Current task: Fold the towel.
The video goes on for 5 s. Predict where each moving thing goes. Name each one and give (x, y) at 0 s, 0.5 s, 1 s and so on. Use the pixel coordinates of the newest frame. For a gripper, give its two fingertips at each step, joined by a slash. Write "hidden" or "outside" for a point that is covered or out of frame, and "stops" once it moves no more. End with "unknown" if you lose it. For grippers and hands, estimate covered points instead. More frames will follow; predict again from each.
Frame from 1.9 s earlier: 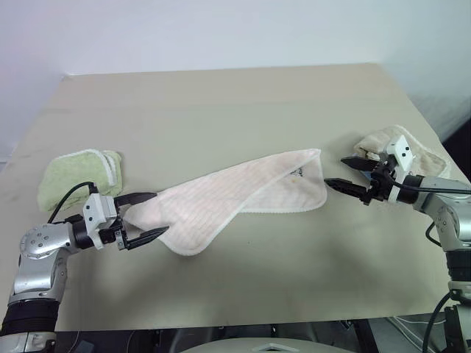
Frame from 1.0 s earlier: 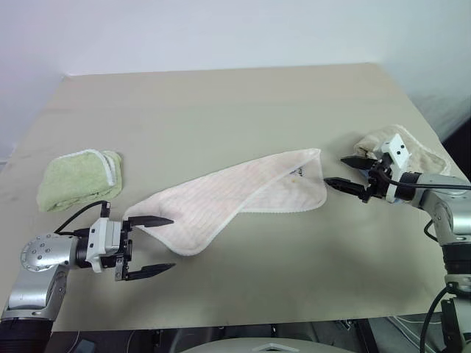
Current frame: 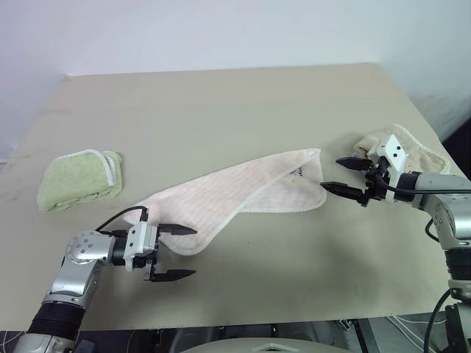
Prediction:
pale pink towel: (228, 195) (228, 195) (228, 194) (231, 191) (232, 189) (232, 189) (231, 189) (232, 187) (237, 174) (243, 134) (244, 107)
left gripper: (197, 232)/(197, 271) (197, 250)/(196, 257) (193, 243)/(194, 248) (180, 208)/(182, 213) (169, 194)/(171, 198) (168, 192)/(170, 197) (167, 194)/(169, 198) (166, 187)/(168, 191) (164, 151)/(167, 155) (152, 100)/(155, 103) (143, 76)/(146, 78)
right gripper: (336, 161)/(319, 184) (339, 159)/(322, 182) (339, 158)/(322, 180) (335, 147)/(319, 171) (333, 144)/(316, 162) (327, 144)/(311, 158) (320, 145)/(307, 156) (312, 143)/(310, 148) (324, 126)/(321, 130) (346, 89)/(343, 93) (357, 71)/(353, 75)

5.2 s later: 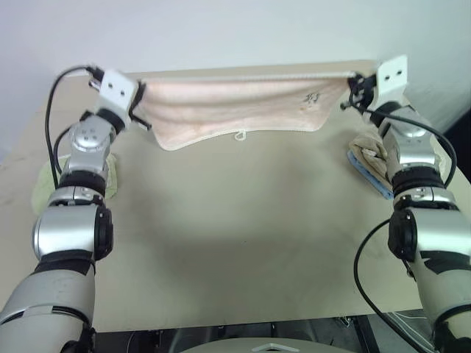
pale pink towel: (242, 105) (241, 143) (238, 173) (237, 188) (236, 201) (236, 210) stops
left gripper: (141, 82)/(144, 85) (153, 143)/(157, 146) (142, 188)/(145, 193) (134, 200)/(137, 203) (128, 202)/(132, 206) (127, 201)/(131, 205) (142, 190)/(145, 193) (139, 183)/(147, 195) (136, 179)/(150, 205) (144, 191)/(155, 223) (146, 196)/(154, 231)
right gripper: (354, 75)/(350, 78) (338, 132)/(333, 140) (347, 174)/(344, 182) (351, 185)/(348, 193) (352, 186)/(348, 194) (350, 186)/(346, 193) (339, 182)/(336, 188) (342, 177)/(335, 190) (353, 177)/(345, 195) (353, 201)/(348, 208) (349, 216)/(343, 214)

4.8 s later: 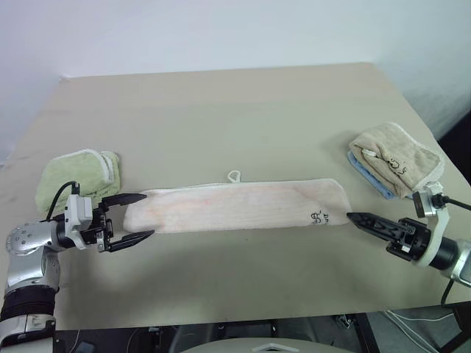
pale pink towel: (236, 207) (236, 207) (236, 207) (236, 207) (236, 207) (233, 207) (223, 207) (210, 207) (206, 209) stops
left gripper: (147, 196)/(155, 231) (145, 196)/(153, 231) (143, 196)/(151, 230) (143, 196)/(151, 230) (143, 196)/(152, 230) (144, 192)/(153, 226) (144, 190)/(153, 224) (144, 189)/(154, 222) (144, 188)/(154, 221) (147, 188)/(157, 221) (149, 184)/(159, 217)
right gripper: (352, 216)/(346, 214) (344, 216)/(339, 214) (336, 216)/(332, 213) (334, 209)/(329, 205) (332, 202)/(328, 198) (326, 195)/(323, 193) (286, 194)/(283, 194) (238, 194)/(236, 195) (231, 204)/(228, 205) (228, 208)/(225, 210) (257, 188)/(248, 198)

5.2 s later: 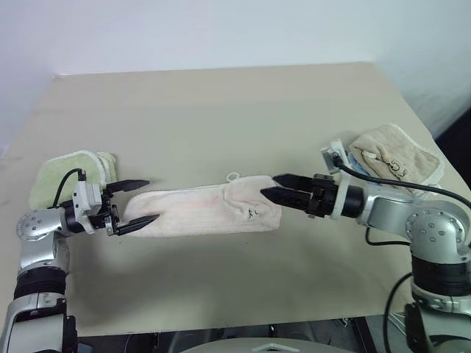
left gripper: (150, 182)/(160, 215) (171, 181)/(178, 204) (203, 187)/(205, 190) (227, 192)/(228, 195) (243, 204)/(244, 207) (234, 209)/(234, 212) (217, 205)/(218, 208) (230, 192)/(231, 195) (244, 192)/(244, 194) (244, 190)/(245, 193) (191, 184)/(194, 188)
right gripper: (272, 178)/(260, 191) (289, 187)/(285, 192) (278, 182)/(277, 185) (264, 186)/(263, 188) (254, 191)/(253, 193) (256, 204)/(255, 206) (256, 206)/(255, 208) (252, 193)/(251, 196) (247, 204)/(246, 206) (245, 211)/(244, 213) (260, 201)/(259, 204)

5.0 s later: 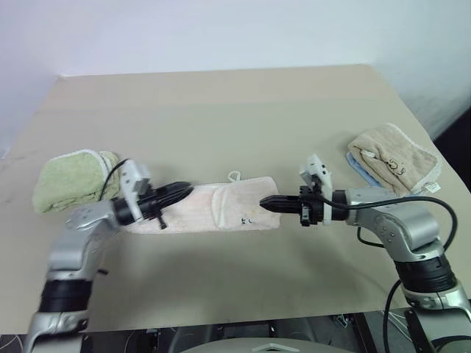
pale pink towel: (205, 209) (205, 209) (206, 208) (210, 206) (214, 204) (215, 205) (221, 204) (232, 198) (251, 199) (253, 201) (256, 203)
left gripper: (191, 184)/(194, 188) (138, 203)/(154, 213) (134, 230)/(136, 229) (142, 219)/(145, 216) (149, 205)/(151, 201) (153, 201)/(155, 198) (167, 196)/(170, 195) (196, 172)/(199, 172) (251, 181)/(253, 182) (261, 179)/(268, 183) (264, 167)/(277, 175)
right gripper: (260, 201)/(259, 204) (275, 206)/(274, 209) (275, 211)/(274, 214) (279, 211)/(278, 215) (278, 209)/(278, 213) (277, 208)/(276, 212) (277, 209)/(277, 212) (279, 210)/(279, 214) (288, 210)/(288, 214) (293, 208)/(293, 212) (298, 206)/(298, 209)

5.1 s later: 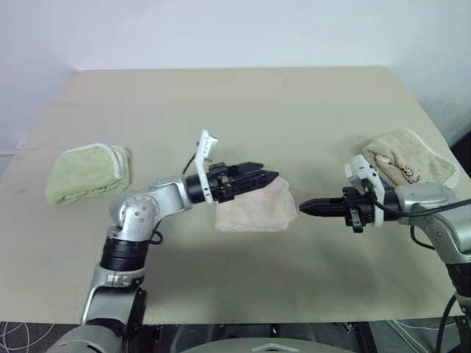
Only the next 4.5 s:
left gripper: (264, 165)/(279, 174) (221, 169)/(227, 181) (220, 187)/(221, 190) (240, 183)/(241, 186) (257, 188)/(258, 191) (253, 203)/(253, 206) (250, 219)/(250, 222) (249, 226)/(249, 229) (240, 213)/(239, 217) (216, 190)/(216, 193)
right gripper: (300, 205)/(299, 209) (295, 194)/(295, 197) (283, 186)/(282, 189) (262, 181)/(261, 183) (254, 203)/(253, 204) (262, 194)/(261, 196) (266, 188)/(266, 190) (264, 189)/(264, 191) (271, 187)/(270, 191) (288, 183)/(286, 192)

